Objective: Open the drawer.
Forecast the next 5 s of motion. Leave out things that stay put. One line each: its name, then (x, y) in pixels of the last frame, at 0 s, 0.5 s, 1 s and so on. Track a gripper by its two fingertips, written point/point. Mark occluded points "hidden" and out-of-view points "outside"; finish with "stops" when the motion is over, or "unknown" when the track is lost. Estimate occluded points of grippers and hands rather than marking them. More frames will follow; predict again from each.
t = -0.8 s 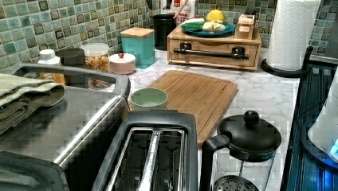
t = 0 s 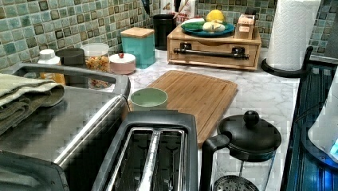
black robot gripper: (148, 14)/(173, 2) (164, 17)/(186, 15) (175, 20)/(189, 14) (186, 27)/(196, 20) (198, 34)/(203, 26) (201, 39)/(205, 31) (204, 45)/(207, 35) (207, 51)/(209, 40) (206, 57)/(208, 46) (202, 62)/(205, 50) (198, 65)/(202, 52)

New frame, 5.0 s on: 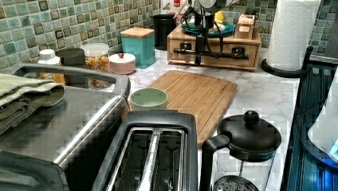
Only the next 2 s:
wooden drawer with black handle: (214, 47) (214, 48) (214, 49) (212, 55) (210, 60)
black robot gripper: (198, 65)/(202, 52) (199, 70)/(203, 57) (197, 75)/(201, 61) (189, 84)/(196, 70) (182, 92)/(192, 78)

